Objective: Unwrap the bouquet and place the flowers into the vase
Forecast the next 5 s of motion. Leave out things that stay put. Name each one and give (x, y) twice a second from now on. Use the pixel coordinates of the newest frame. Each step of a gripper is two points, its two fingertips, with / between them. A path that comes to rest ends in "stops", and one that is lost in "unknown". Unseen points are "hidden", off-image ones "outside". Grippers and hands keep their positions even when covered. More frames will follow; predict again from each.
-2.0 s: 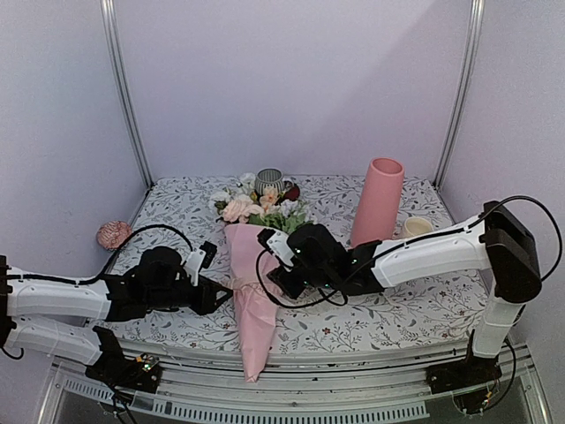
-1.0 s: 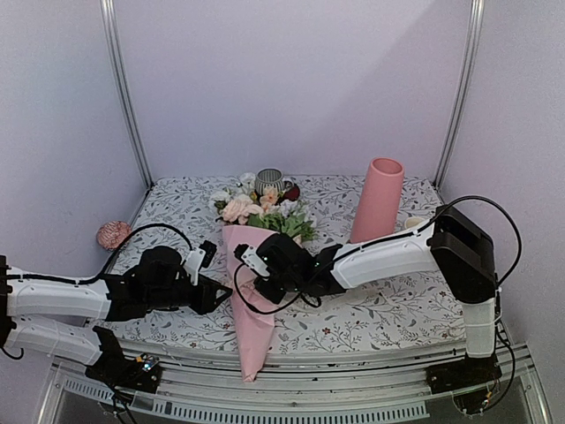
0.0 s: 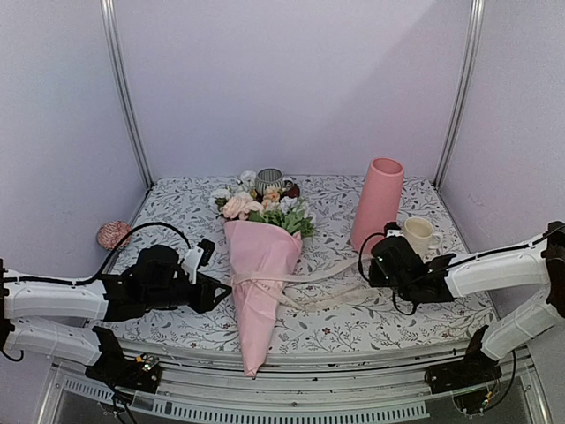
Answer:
cream ribbon: (298, 288) (298, 291) (298, 291) (298, 291) (302, 293) (311, 293) (320, 293) (329, 293) (330, 295) (333, 294) (339, 293)
robot's right gripper: (374, 262)/(384, 263) (340, 268)/(361, 262) (271, 282)/(286, 265) (262, 283)/(273, 268) (279, 265)/(280, 264) (410, 220)/(411, 220) (454, 239)/(468, 250) (415, 233)/(442, 244) (372, 282)/(399, 284) (367, 298)/(391, 297) (368, 292)/(380, 291)

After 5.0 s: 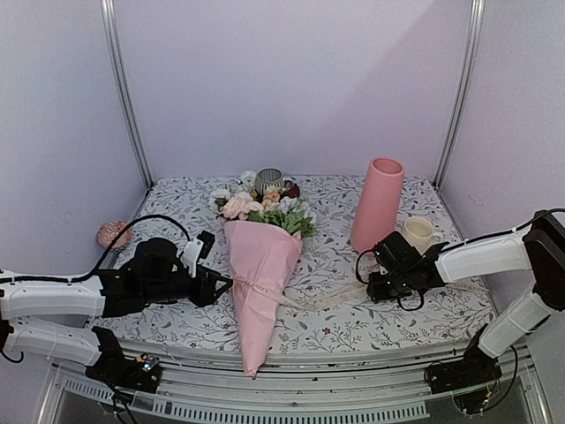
cream ribbon: (340, 293) (340, 288) (340, 284) (334, 281) (334, 281) (332, 281) (314, 283) (292, 286) (282, 294) stops
robot's left gripper: (220, 276)/(232, 283) (222, 270)/(236, 279) (232, 265)/(247, 280) (258, 252)/(276, 275) (281, 244)/(294, 274) (314, 245)/(321, 270) (320, 267)/(320, 268) (227, 188)/(227, 188) (144, 186)/(144, 186) (118, 196)/(118, 196) (115, 203)/(115, 203)
robot's right gripper: (368, 292)/(380, 291) (368, 272)/(369, 272) (358, 256)/(359, 255) (336, 250)/(336, 249) (329, 255)/(329, 254) (325, 255)/(325, 254) (329, 245)/(338, 236) (347, 247)/(368, 234) (339, 257)/(363, 245) (352, 271)/(380, 264) (368, 268)/(395, 270)

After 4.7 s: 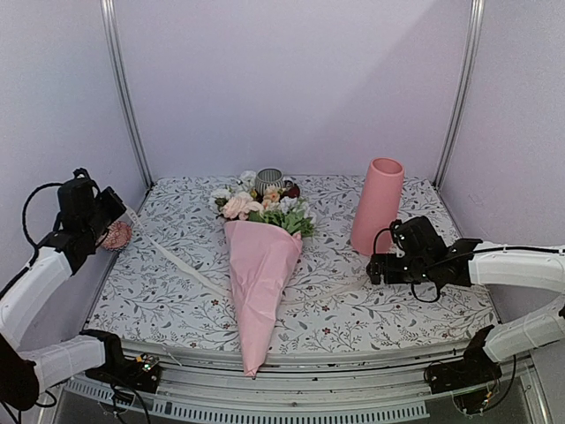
pink wrapping paper: (260, 279) (260, 279) (260, 279) (260, 279) (260, 279) (260, 278) (266, 279) (275, 280) stops
cream ribbon: (282, 296) (282, 296) (282, 296) (282, 296) (282, 292) (282, 282) (282, 277) (286, 278) stops
robot's left gripper: (115, 198)/(115, 198) (112, 204)/(112, 204) (110, 204)/(111, 204) (107, 203)/(107, 203) (100, 196)/(100, 195) (101, 193)/(101, 193) (96, 190)/(96, 190) (101, 211)/(106, 206) (70, 230)/(87, 199) (118, 202)/(137, 186) (200, 253)/(214, 248)
robot's right gripper: (367, 269)/(400, 268) (365, 265)/(391, 269) (364, 273)/(388, 279) (360, 272)/(381, 277) (368, 272)/(369, 272) (375, 263)/(375, 263) (374, 260)/(374, 260) (386, 244)/(393, 249) (389, 242)/(414, 255) (371, 243)/(400, 251) (322, 261)/(350, 261)

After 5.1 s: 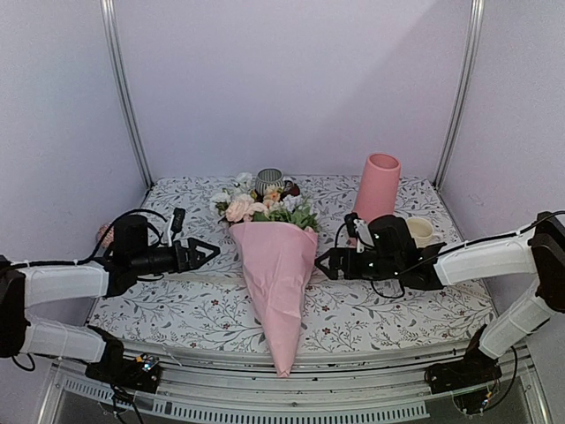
robot's left gripper: (206, 256)/(219, 251) (216, 264)/(229, 259) (223, 265)/(235, 260) (229, 260)/(241, 254) (224, 250)/(237, 245) (221, 250)/(236, 248) (218, 251)/(235, 250) (216, 252)/(234, 251) (215, 250)/(233, 250) (211, 245)/(229, 246) (195, 255)/(218, 254)
robot's right gripper: (317, 261)/(343, 261) (309, 272)/(332, 273) (296, 266)/(317, 272) (297, 264)/(317, 274) (292, 258)/(309, 268) (296, 230)/(310, 240) (302, 254)/(323, 263) (293, 254)/(308, 264) (282, 241)/(294, 249) (287, 239)/(302, 242) (327, 242)/(354, 246)

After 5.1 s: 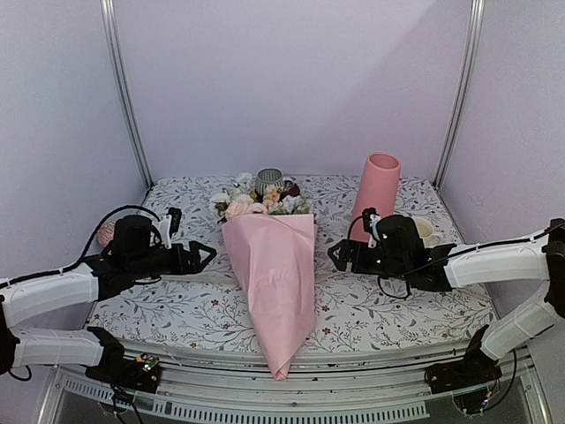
pink wrapping paper: (275, 281) (275, 281) (265, 279) (253, 289) (240, 303) (234, 307) stops
robot's left gripper: (193, 255)/(216, 253) (187, 255)/(210, 253) (183, 255)/(207, 253) (161, 218)/(186, 216) (155, 216)/(180, 214) (185, 253)/(206, 251) (210, 281)/(224, 275) (220, 288)/(232, 282) (216, 281)/(216, 281) (228, 301)/(228, 301) (259, 297)/(259, 297)
robot's right gripper: (329, 251)/(358, 255) (301, 273)/(322, 273) (266, 285)/(284, 279) (218, 309)/(232, 289) (218, 317)/(235, 293) (256, 277)/(287, 260) (274, 270)/(310, 259) (288, 272)/(324, 263) (292, 273)/(328, 264) (295, 271)/(331, 264) (307, 265)/(344, 259)

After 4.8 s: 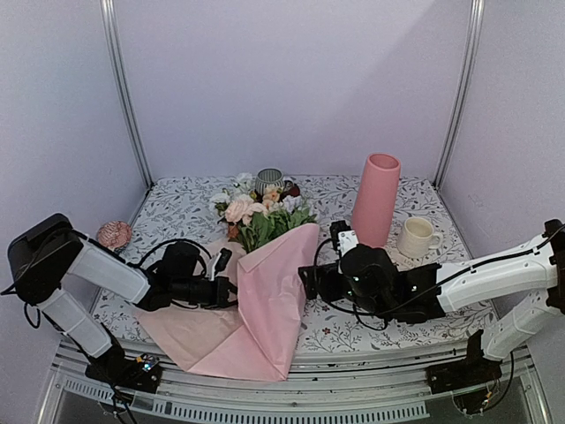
pink wrapping paper: (236, 307) (241, 307) (263, 309) (267, 309) (267, 309) (268, 309) (270, 309) (271, 310) (272, 305) stops
robot's left gripper: (248, 298)/(248, 298) (284, 296)/(284, 296) (336, 321)/(339, 323) (337, 330)/(342, 333) (288, 269)/(294, 272) (237, 268)/(237, 268) (233, 277)/(233, 277) (228, 276)/(228, 276) (226, 262)/(226, 262) (222, 260)/(222, 260) (252, 293)/(252, 293)
robot's right gripper: (300, 270)/(336, 263) (329, 242)/(366, 240) (359, 236)/(396, 233) (375, 255)/(407, 258) (339, 276)/(351, 277) (297, 264)/(298, 264) (300, 276)/(301, 277) (326, 284)/(327, 285) (334, 268)/(334, 268) (336, 261)/(338, 261) (336, 266)/(338, 266)

